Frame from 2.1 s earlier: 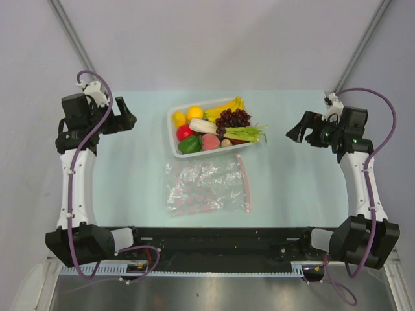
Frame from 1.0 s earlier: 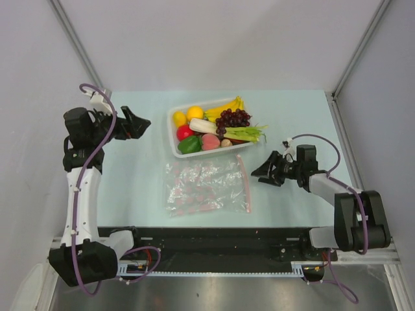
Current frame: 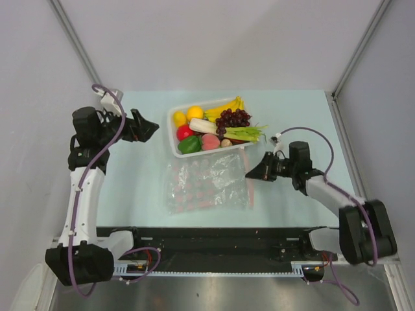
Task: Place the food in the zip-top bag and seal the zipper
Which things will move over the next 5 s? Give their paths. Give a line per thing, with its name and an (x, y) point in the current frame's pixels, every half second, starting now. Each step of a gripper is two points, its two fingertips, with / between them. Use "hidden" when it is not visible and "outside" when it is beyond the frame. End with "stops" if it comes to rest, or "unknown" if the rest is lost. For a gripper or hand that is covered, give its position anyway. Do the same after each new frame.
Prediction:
clear zip-top bag: (210, 182) (259, 165) (273, 159) (257, 159) (254, 158) (230, 155) (154, 152) (130, 140) (173, 162) (182, 163) (182, 162)
robot's left gripper: (140, 122)/(158, 125) (190, 125)/(204, 140) (225, 135)/(237, 147) (234, 134)/(248, 145) (246, 152)/(247, 153) (228, 153)/(228, 153) (143, 144)/(143, 144) (130, 142)/(130, 142) (194, 152)/(194, 152) (195, 149)/(195, 149) (168, 156)/(178, 154)
robot's right gripper: (246, 175)/(246, 175) (275, 155)/(275, 155) (267, 161)/(267, 161) (243, 165)/(243, 165) (242, 165)/(242, 165) (248, 156)/(253, 149) (227, 154)/(233, 146) (224, 154)/(229, 146) (216, 156)/(225, 151) (211, 157)/(211, 157) (206, 156)/(206, 156)

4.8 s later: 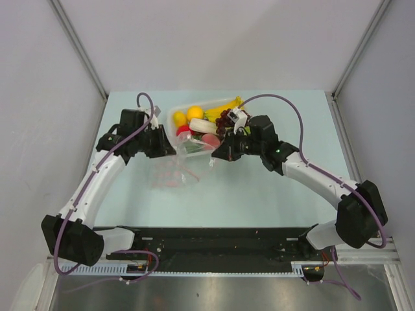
clear zip-top bag: (182, 161) (181, 162) (180, 162) (177, 161) (174, 161) stops
celery stalk: (226, 131) (226, 131) (226, 131) (226, 131) (226, 131) (226, 130) (225, 130) (229, 130) (234, 130) (237, 128) (235, 131)
robot's left gripper: (173, 153)/(176, 152) (176, 154)/(176, 154) (184, 150)/(184, 150) (185, 146)/(185, 146) (183, 144)/(183, 144) (182, 143)/(182, 143) stops
robot's right gripper: (212, 154)/(212, 154) (204, 151)/(204, 151) (227, 136)/(239, 134) (253, 139)/(266, 150) (251, 134)/(259, 144) (251, 134)/(255, 140) (251, 135)/(251, 135) (250, 120)/(250, 120) (264, 123)/(264, 123) (270, 117)/(270, 117) (263, 124)/(272, 131)

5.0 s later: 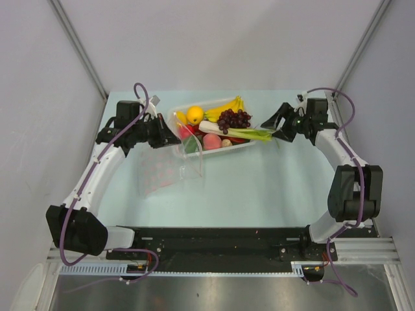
clear zip-top bag: (171, 161) (170, 161) (169, 161) (168, 161) (166, 161) (165, 161) (163, 160) (163, 159) (167, 157) (168, 149) (178, 153)
celery stalk: (235, 132) (234, 132) (234, 132) (233, 131) (236, 127) (236, 122) (233, 111) (231, 101) (218, 119) (211, 130) (205, 132)
robot's left gripper: (180, 141)/(180, 141) (181, 143)/(181, 143) (180, 143)/(180, 143) (179, 145)/(179, 145) (177, 145)/(177, 145) (175, 143)/(175, 143) (171, 142)/(171, 142) (172, 141)/(172, 141) (174, 140)/(174, 140) (177, 140)/(177, 140) (187, 144)/(187, 144)
robot's right gripper: (261, 125)/(272, 134) (257, 132)/(269, 144) (254, 128)/(265, 141) (258, 126)/(262, 131) (261, 118)/(261, 118) (253, 109)/(253, 110) (240, 95)/(240, 96) (246, 81)/(246, 81) (230, 96)/(230, 96) (221, 111)/(221, 111) (215, 112)/(216, 112)

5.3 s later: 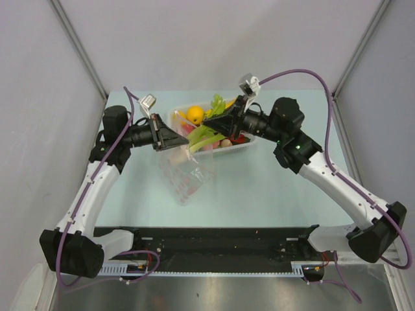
clear zip-top bag: (186, 159) (187, 168) (188, 174) (188, 178) (187, 194) (187, 196) (186, 196) (186, 196) (201, 185) (210, 179) (211, 174)
celery stalk: (201, 134) (193, 159) (196, 167) (202, 175) (202, 189) (196, 196) (198, 191) (198, 191) (205, 188) (212, 182) (206, 176)
robot's left gripper: (188, 141)/(188, 141) (193, 147)/(193, 147) (194, 154)/(194, 154) (192, 156)/(192, 156) (193, 166)/(193, 166) (192, 172)/(192, 172) (192, 167)/(192, 167) (192, 167)/(192, 167) (190, 161)/(190, 161) (195, 156)/(195, 156) (203, 158)/(203, 158)
robot's right gripper: (204, 121)/(204, 121) (190, 143)/(190, 143) (192, 151)/(193, 150) (191, 160)/(191, 160) (189, 178)/(189, 177) (195, 203)/(191, 178) (210, 168)/(214, 143) (212, 162)/(216, 154) (216, 170)/(216, 170) (230, 165)/(230, 165) (238, 156)/(238, 156)

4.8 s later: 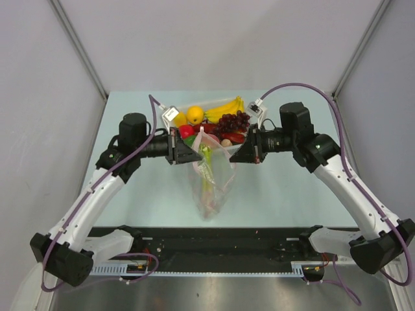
clear zip-top bag: (211, 174) (210, 173) (199, 172) (197, 172) (198, 171) (197, 170) (197, 170) (198, 170) (197, 172) (196, 173) (193, 173)
celery stalk: (207, 178) (205, 174) (199, 176) (198, 177) (198, 177) (198, 177) (198, 178) (198, 178) (197, 180) (192, 183) (190, 185)
bunch of dark red grapes: (232, 123) (232, 123) (232, 123) (232, 123) (232, 122) (233, 101) (215, 109) (199, 123) (199, 145) (202, 170) (204, 177)
robot's left gripper: (202, 157)/(202, 157) (194, 155)/(194, 155) (190, 151)/(190, 151) (190, 153)/(190, 153) (189, 154)/(189, 154) (188, 150)/(188, 150) (189, 148)/(189, 148) (190, 147)/(190, 147) (189, 148)/(189, 148) (187, 151)/(187, 151) (186, 150)/(186, 150)
robot's right gripper: (231, 159)/(231, 159) (234, 151)/(244, 146) (228, 119)/(243, 108) (224, 131)/(230, 112) (226, 122)/(226, 121) (231, 97)/(231, 96) (216, 80)/(216, 79) (193, 114)/(194, 114) (196, 140)/(197, 139) (209, 117)/(221, 105) (220, 119)/(231, 109)

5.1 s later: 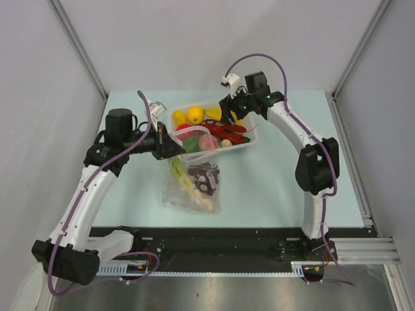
clear zip-top bag: (193, 173) (192, 173) (192, 173) (192, 173) (192, 173) (193, 174) (186, 174) (185, 178) (189, 173) stops
celery stalk: (189, 185) (189, 185) (189, 185) (189, 185) (189, 184) (190, 185) (183, 185) (180, 188) (182, 184) stops
bunch of dark red grapes: (204, 178) (203, 178) (203, 178) (203, 178) (202, 177) (204, 177) (196, 177) (194, 183) stops
bunch of yellow bananas: (223, 113) (223, 113) (223, 113) (225, 103) (227, 74) (196, 104) (193, 120) (192, 138) (196, 150) (196, 155) (196, 157)
robot's right gripper: (221, 121)/(232, 111) (221, 119)/(231, 105) (216, 122)/(220, 111) (216, 112)/(219, 106) (224, 66)/(229, 65) (196, 88)/(198, 92) (193, 105)/(195, 111) (188, 127)/(190, 130) (192, 146)/(194, 143) (199, 169)/(203, 150) (208, 150)/(216, 137)

